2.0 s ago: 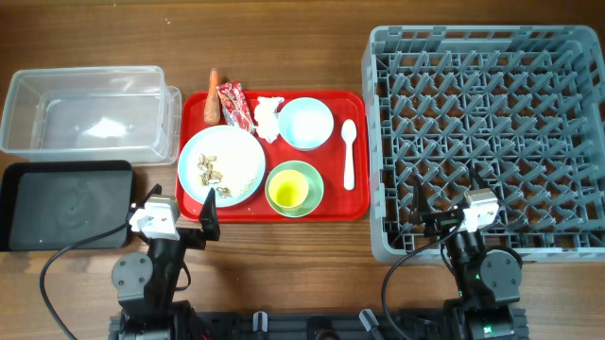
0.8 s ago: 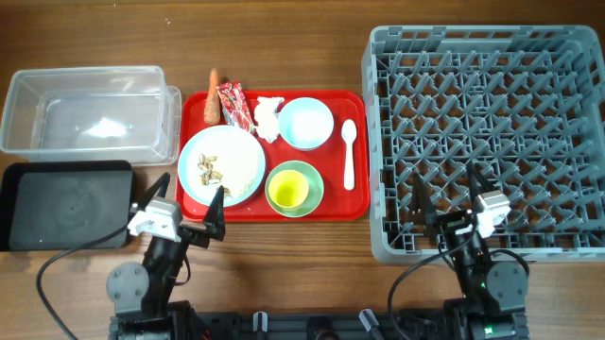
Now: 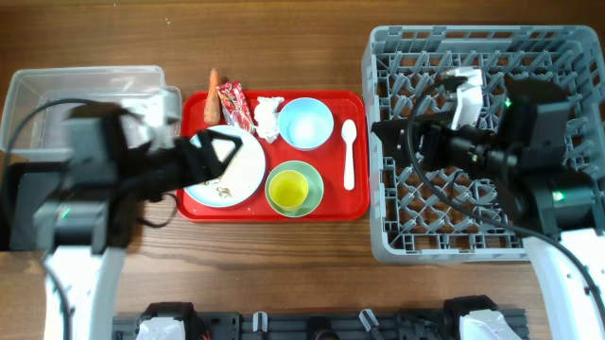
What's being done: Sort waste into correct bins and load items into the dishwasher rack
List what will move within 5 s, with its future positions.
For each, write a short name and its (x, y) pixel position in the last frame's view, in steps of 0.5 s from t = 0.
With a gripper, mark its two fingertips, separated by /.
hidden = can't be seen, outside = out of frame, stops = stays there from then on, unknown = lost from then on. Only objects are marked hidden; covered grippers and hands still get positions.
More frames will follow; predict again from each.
yellow cup: (288, 189) (288, 189) (284, 161) (256, 122) (268, 128) (277, 135) (309, 132) (381, 142) (400, 165) (406, 173) (406, 172)
robot's left gripper: (210, 150)/(239, 141) (261, 173)/(288, 172) (264, 162)/(265, 162) (247, 132)/(247, 132) (250, 137)/(250, 137) (269, 148)/(269, 148) (260, 142)/(273, 130) (251, 138)/(271, 124) (249, 137)/(270, 123) (238, 135)/(282, 125) (192, 123)/(246, 108)
robot's right gripper: (376, 127)/(414, 120) (376, 139)/(413, 141) (381, 141)/(421, 145) (329, 149)/(344, 117) (276, 155)/(287, 121) (292, 153)/(296, 122) (300, 157)/(303, 133) (417, 169)/(448, 177) (402, 160)/(434, 170) (409, 121)/(450, 127) (319, 159)/(348, 154)

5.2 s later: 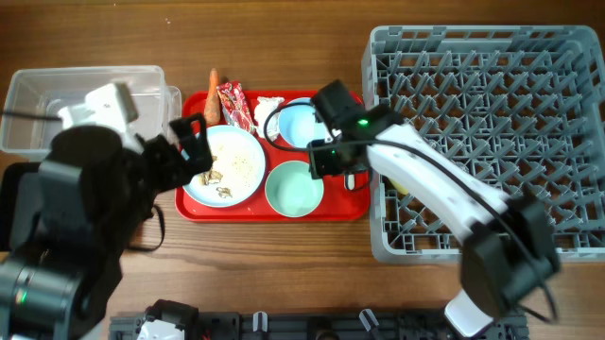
green bowl: (294, 189) (361, 147) (490, 71) (526, 76) (498, 78) (468, 111) stops
light blue bowl: (305, 124) (305, 124) (305, 124) (305, 124) (304, 124) (303, 123) (303, 123) (303, 118) (400, 114) (497, 109) (571, 106)
robot's left gripper: (145, 138)/(202, 118) (139, 152)/(196, 132) stops
robot's right gripper: (315, 168)/(339, 165) (333, 172)/(333, 172) (528, 102)/(529, 102) (542, 81)/(543, 81) (512, 82)/(513, 82) (448, 77)/(477, 72) (311, 114)/(335, 112) (331, 114)/(332, 114) (572, 42)/(573, 42) outside (593, 107)/(594, 107)

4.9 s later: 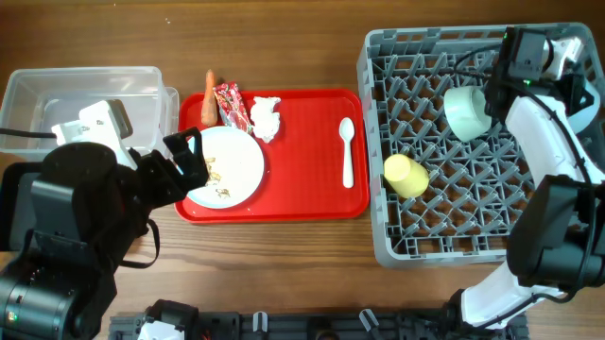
light blue bowl: (575, 106) (545, 108) (518, 110) stops
white plastic spoon: (347, 151) (347, 151) (347, 151) (347, 151) (344, 150) (352, 139) (397, 106) (380, 108) stops
robot's right gripper: (596, 101)/(596, 101) (539, 89)/(563, 82) (466, 49)/(507, 42) (312, 148)/(342, 141) (334, 156)/(353, 155) (339, 137)/(340, 136) (395, 106)/(406, 105) (378, 116)/(430, 104) (411, 192)/(468, 160) (390, 196)/(438, 173) (385, 196)/(432, 170)

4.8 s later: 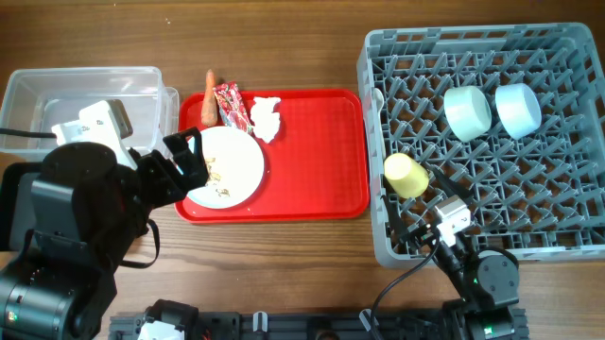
crumpled white napkin: (266, 118) (266, 118) (266, 118) hidden hidden (107, 134) stops
red snack wrapper: (232, 108) (232, 108) (232, 108) (232, 108) (232, 108) (232, 108) (233, 108) (209, 113) (146, 126) (92, 137) (92, 137)
robot's left gripper: (139, 152)/(196, 132) (166, 136)/(218, 118) (256, 124)/(289, 121) (248, 102)/(259, 101) (102, 119)/(143, 91) (220, 111)/(252, 106) (226, 114)/(251, 109) (231, 102)/(232, 101) (115, 107)/(144, 86) (197, 109)/(222, 106) (201, 110)/(224, 107)

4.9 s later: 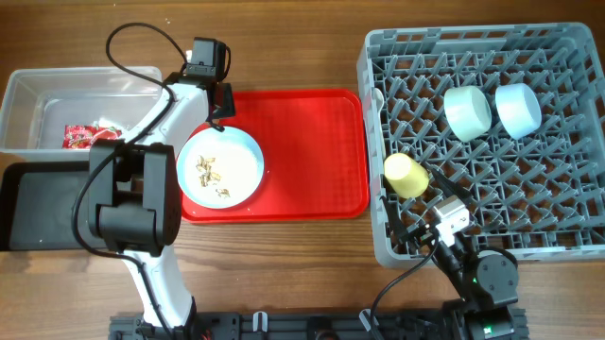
light blue plate: (220, 167) (220, 167) (220, 167) (220, 167) (219, 171) (218, 176) (209, 175) (145, 187) (119, 197) (110, 195) (104, 185)
rice and food scraps: (217, 176) (217, 176) (217, 176) (217, 176) hidden hidden (189, 182) (119, 201) (117, 219) (112, 216) (116, 210)
robot's left gripper: (198, 109)/(223, 106) (200, 91)/(210, 89) (95, 127)/(123, 102) (232, 139)/(263, 130) (259, 172)/(269, 171) (257, 170)/(257, 170) (253, 174)/(253, 174) (194, 177)/(194, 177) (160, 172)/(160, 172) (140, 164)/(140, 164) (113, 147)/(113, 147)

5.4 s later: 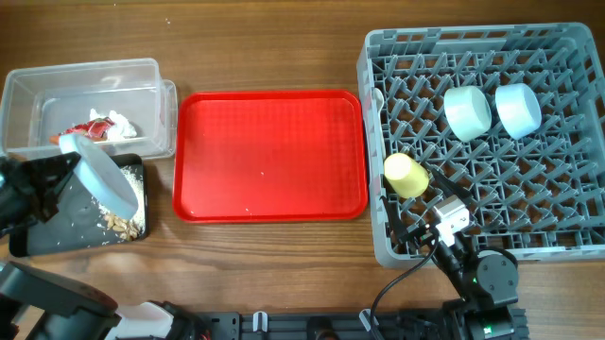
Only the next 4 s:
light blue plate: (99, 177) (167, 138) (307, 94) (394, 67) stops
robot's left gripper: (80, 155)/(80, 155) (154, 129)/(154, 129) (383, 66)/(383, 66) (385, 55)/(393, 46) (279, 108)/(323, 95) (175, 114)/(234, 113) (161, 183)/(210, 182) (168, 181)/(215, 183) (168, 181)/(215, 183)

